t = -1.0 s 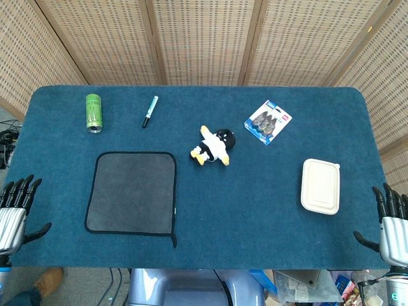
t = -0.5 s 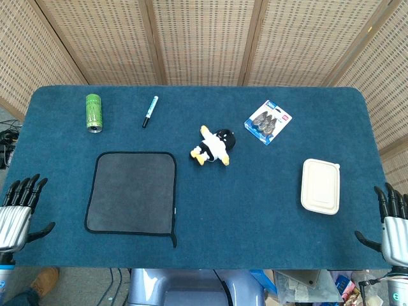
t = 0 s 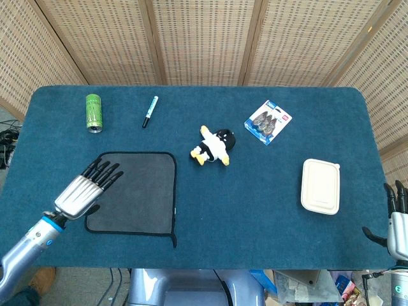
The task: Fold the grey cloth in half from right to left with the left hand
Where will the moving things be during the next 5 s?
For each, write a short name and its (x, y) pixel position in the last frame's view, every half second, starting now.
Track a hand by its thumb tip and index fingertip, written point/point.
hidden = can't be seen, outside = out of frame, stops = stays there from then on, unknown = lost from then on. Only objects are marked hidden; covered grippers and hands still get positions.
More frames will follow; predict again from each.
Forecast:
grey cloth with green underside: (132, 193) (132, 193) (132, 193) (132, 193) (132, 193) (131, 193) (129, 193) (125, 193) (119, 193) (115, 193) (112, 193)
left robot hand: (99, 207)/(122, 173) (149, 191)/(165, 183) (170, 192)/(183, 187) (175, 194)/(188, 191) (175, 194)/(184, 193) (172, 194)/(176, 193) (164, 193)/(168, 192) (148, 192)/(152, 191) (128, 191)/(132, 190) (108, 191)/(111, 190) (97, 192)/(100, 191)

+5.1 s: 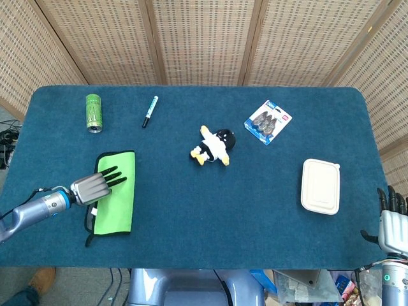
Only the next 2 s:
left robot hand: (96, 193)/(99, 191) (93, 191)/(98, 190) (92, 191)/(107, 187) (87, 192)/(111, 181) (83, 194)/(105, 169)

